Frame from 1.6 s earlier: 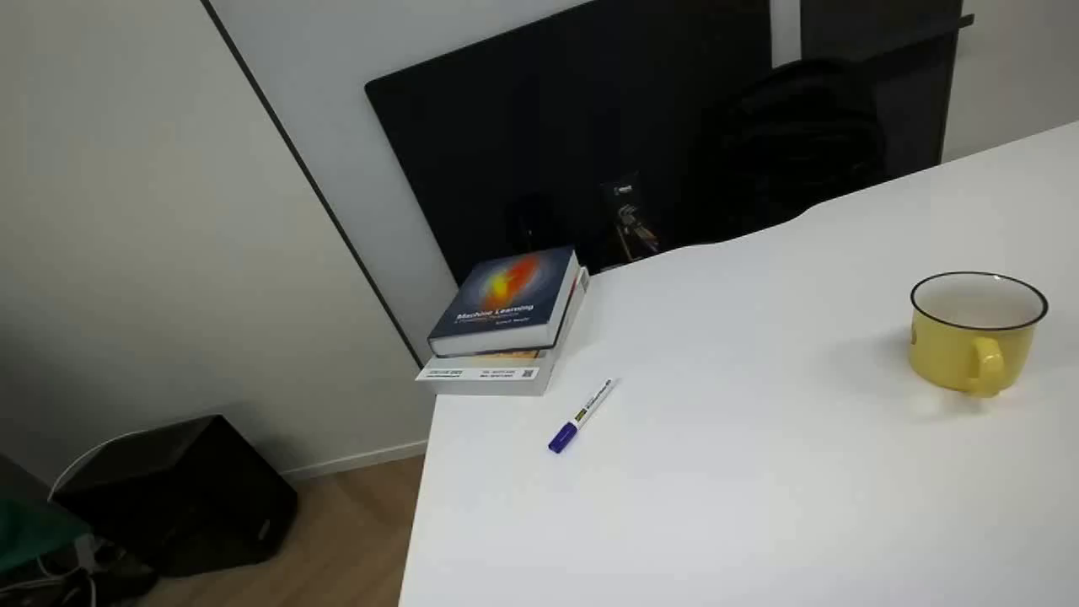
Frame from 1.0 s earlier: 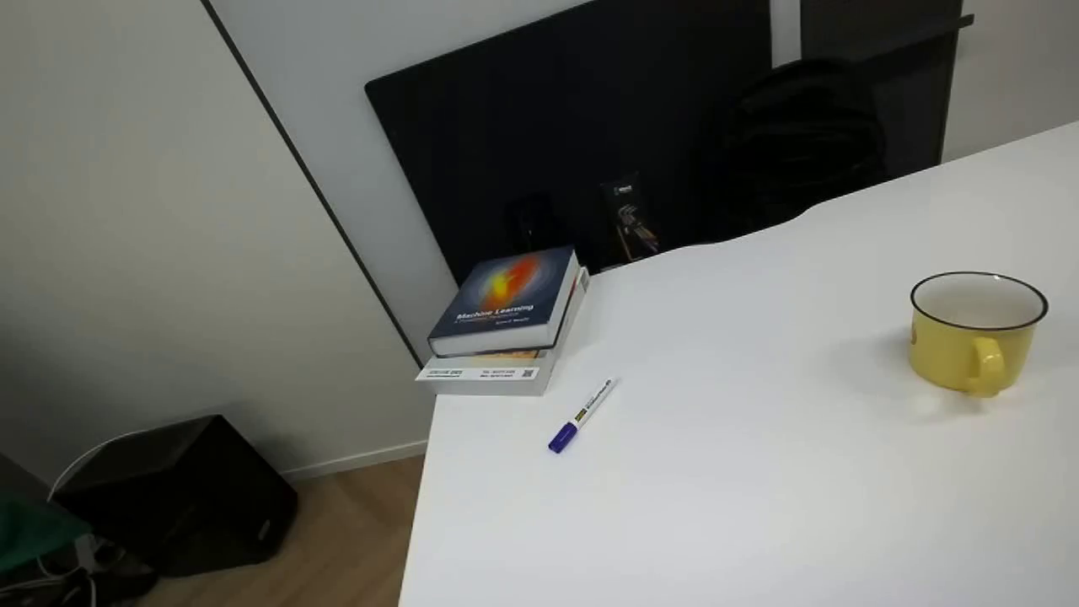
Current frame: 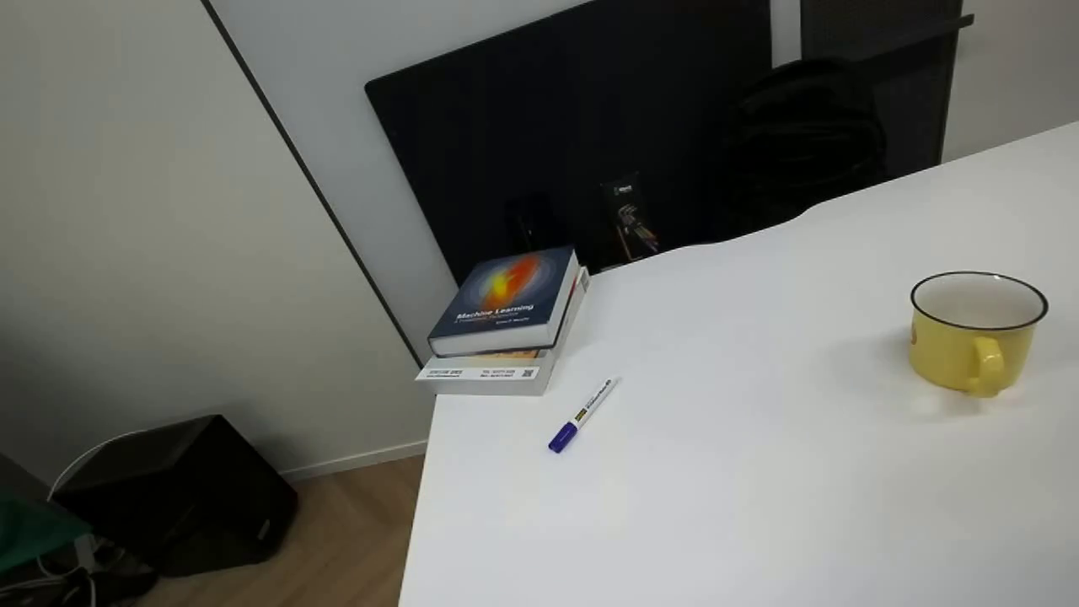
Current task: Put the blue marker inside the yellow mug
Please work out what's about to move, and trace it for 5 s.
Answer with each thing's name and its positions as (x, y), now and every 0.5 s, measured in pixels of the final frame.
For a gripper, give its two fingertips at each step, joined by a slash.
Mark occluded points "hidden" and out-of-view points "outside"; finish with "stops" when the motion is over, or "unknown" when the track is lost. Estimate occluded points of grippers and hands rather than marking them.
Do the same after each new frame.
gripper: outside (1037, 238)/(959, 324) (865, 313)/(786, 372) (800, 345)/(704, 379) (801, 349)/(705, 384) (800, 343)/(704, 375) (778, 321)/(686, 339) (749, 318)/(665, 327) (697, 343)/(620, 346) (679, 347)/(612, 334) (678, 370)/(615, 357)

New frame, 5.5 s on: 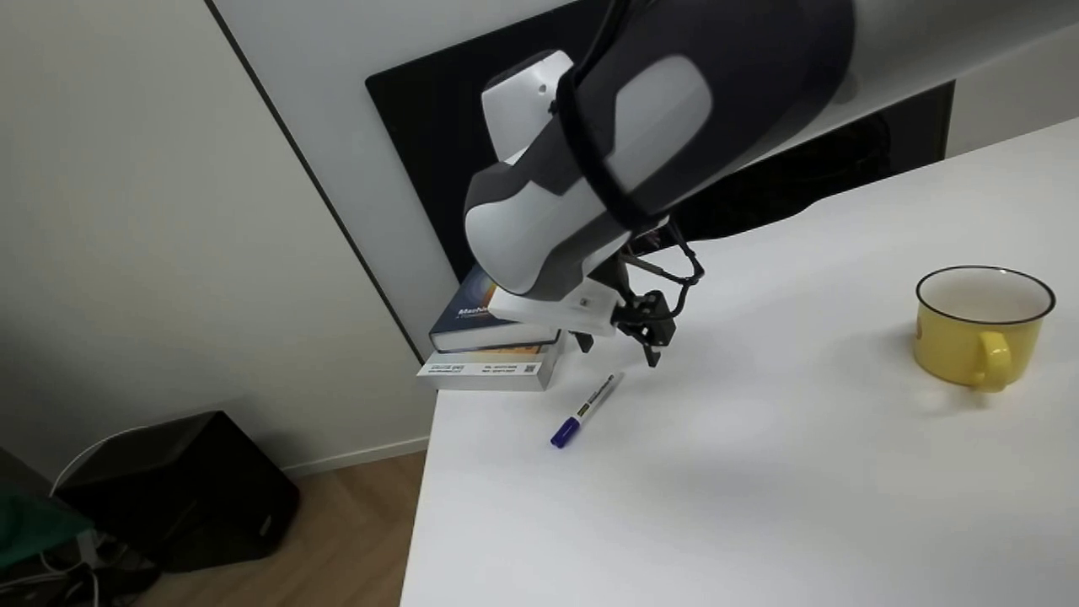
white marker with blue cap: (587, 410) (592, 410) (592, 410) (592, 410) (592, 410) (592, 410) (597, 415) (618, 415) (637, 390) (647, 334) (689, 258)
gripper: (657, 365)/(596, 351) (653, 380)/(593, 364) (657, 397)/(597, 381) (658, 399)/(598, 383) (661, 405)/(601, 388) (660, 404)/(600, 387) (645, 398)/(609, 388) (645, 387)/(634, 383) (666, 363)/(655, 360) (674, 304)/(662, 303) (714, 222)/(701, 223)

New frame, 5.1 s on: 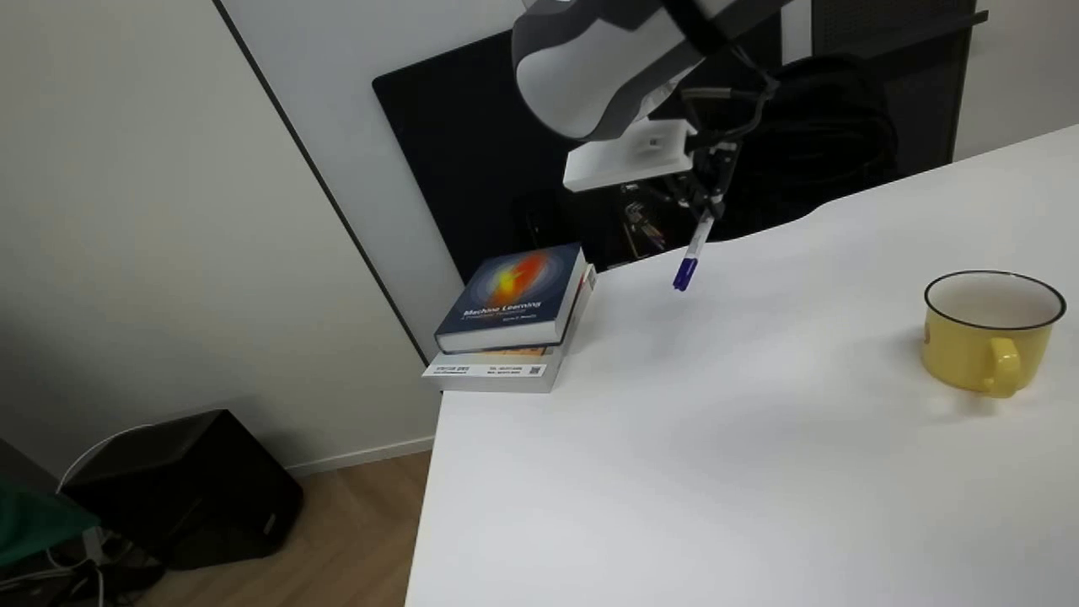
white marker with blue cap: (695, 248) (732, 198) (765, 183) (813, 185) (902, 180) (983, 175) hidden hidden (1077, 169) (1051, 154) (1001, 196)
gripper: (720, 213)/(708, 215) (759, 160)/(745, 163) (793, 142)/(779, 146) (840, 148)/(824, 152) (924, 133)/(904, 140) outside/(1048, 117) outside outside outside (1077, 91)/(1051, 98) (1025, 135)/(1001, 141)

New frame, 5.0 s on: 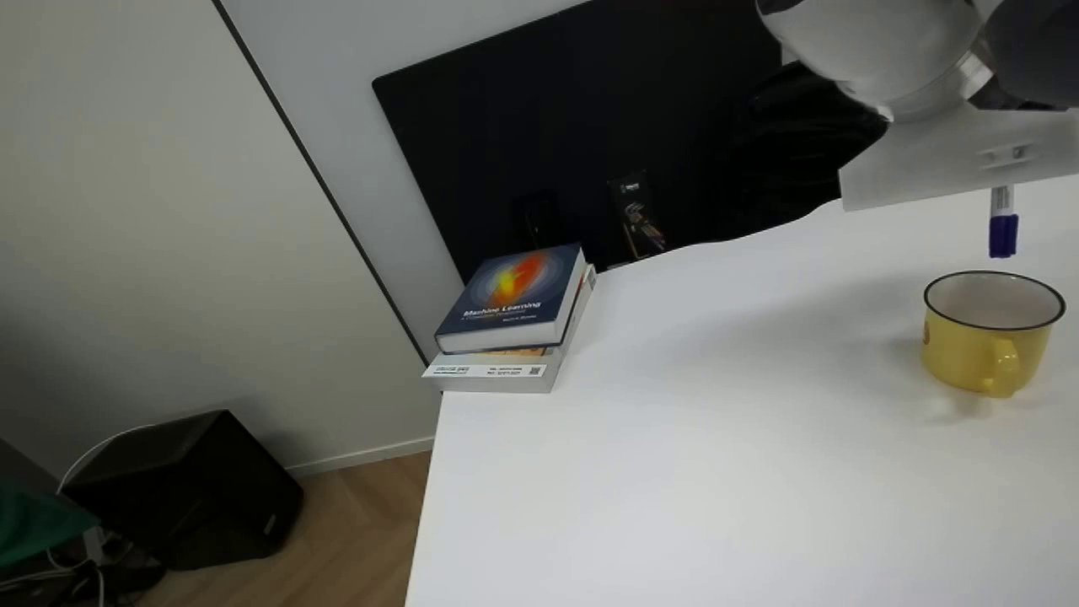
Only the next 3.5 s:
white marker with blue cap: (1001, 196) (998, 231) (994, 265) (1004, 290) (991, 305) stops
gripper: (1025, 135)/(1001, 141) (994, 171)/(972, 176) (999, 202)/(976, 207) (1014, 220)/(992, 224) (1035, 216)/(969, 230) (1004, 212)/(893, 234) (910, 249)/(808, 269) (851, 303)/(750, 322)

